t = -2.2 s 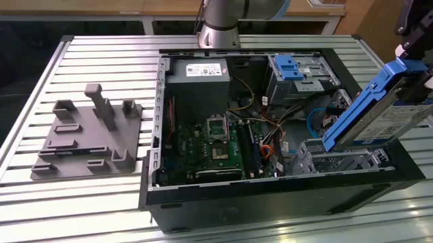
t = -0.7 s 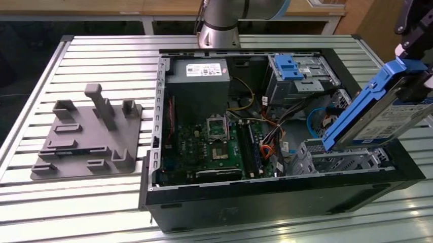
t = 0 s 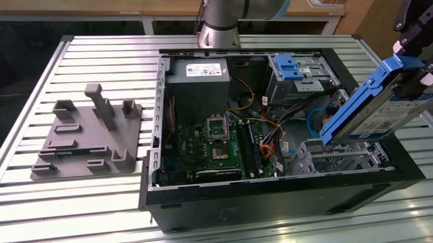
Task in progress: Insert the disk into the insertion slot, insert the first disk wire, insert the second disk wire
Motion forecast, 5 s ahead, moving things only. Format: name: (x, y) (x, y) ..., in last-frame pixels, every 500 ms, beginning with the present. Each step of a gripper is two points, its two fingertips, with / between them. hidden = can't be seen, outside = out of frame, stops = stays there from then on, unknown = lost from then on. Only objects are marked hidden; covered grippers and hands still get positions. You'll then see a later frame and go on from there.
hard disk in blue caddy: (388, 103) (386, 99) (386, 98) (387, 98) (388, 98) (389, 99) (388, 99) (386, 101) (383, 102) (380, 104) (377, 106)
gripper: (386, 76)/(400, 93) (384, 73)/(397, 90) (384, 73)/(397, 89) (386, 73)/(399, 90) (388, 73)/(401, 90) (387, 73)/(400, 89) (386, 74)/(399, 91) (383, 77)/(396, 93) (379, 78)/(392, 94) (376, 80)/(387, 96) (372, 82)/(384, 98)

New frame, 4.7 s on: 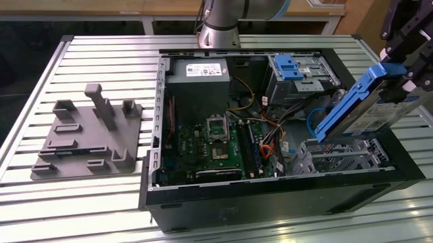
hard disk in blue caddy: (379, 105) (376, 107) (375, 108) (374, 109) (373, 109) (373, 110) (372, 111) (371, 112) (370, 113) stops
gripper: (374, 81)/(386, 97) (371, 83)/(382, 99) (370, 85)/(380, 102) (369, 86)/(380, 102) (368, 87)/(379, 103) (368, 88)/(378, 104) (367, 89)/(377, 105) (366, 91)/(376, 107) (365, 92)/(375, 108) (363, 93)/(374, 109) (362, 95)/(372, 111)

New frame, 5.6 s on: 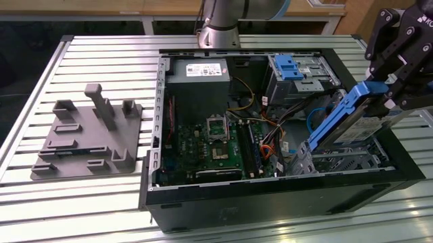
hard disk in blue caddy: (366, 117) (364, 119) (363, 121) (361, 124) (360, 126) (358, 128) (355, 131) (353, 134) (349, 137) (345, 141) (331, 153)
gripper: (361, 97)/(371, 113) (360, 99)/(370, 114) (358, 101)/(368, 116) (356, 103)/(366, 119) (354, 106)/(363, 122) (352, 109)/(361, 125) (349, 113)/(358, 129) (346, 117)/(354, 132) (343, 121)/(351, 136) (342, 121)/(351, 138) (341, 116)/(354, 142)

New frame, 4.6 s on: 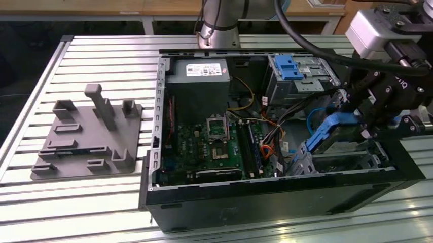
hard disk in blue caddy: (344, 142) (327, 156) (321, 161) stops
gripper: (342, 120)/(352, 139) (341, 116)/(354, 142) (341, 116)/(354, 142) (341, 116)/(354, 142) (341, 116)/(354, 142) (342, 120)/(357, 146) (345, 124)/(360, 150) (344, 123)/(358, 148) (343, 122)/(357, 146) stops

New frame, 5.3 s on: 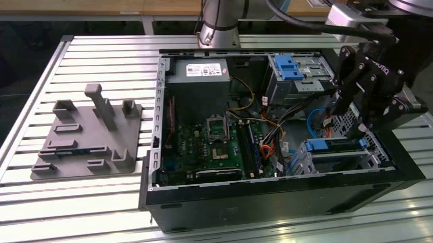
gripper: (336, 115)/(351, 137) (330, 105)/(344, 125) (329, 98)/(342, 117) (340, 98)/(354, 116) (343, 100)/(357, 118) (345, 103)/(359, 120) (340, 97)/(353, 113) (338, 95)/(351, 110) (343, 99)/(358, 113) (341, 101)/(354, 115) (339, 101)/(351, 114)

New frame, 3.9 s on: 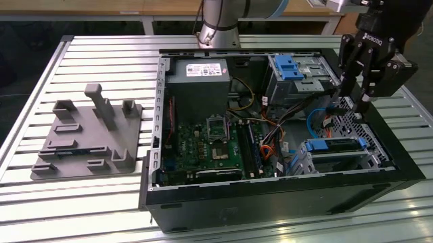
gripper: (342, 98)/(357, 112) (342, 101)/(355, 115) (339, 101)/(351, 115) (338, 101)/(350, 113) (337, 104)/(350, 116) (337, 107)/(349, 119) (338, 110)/(346, 118) (336, 110)/(344, 117) (335, 109)/(343, 117) (335, 107)/(343, 114) (335, 106)/(343, 113)

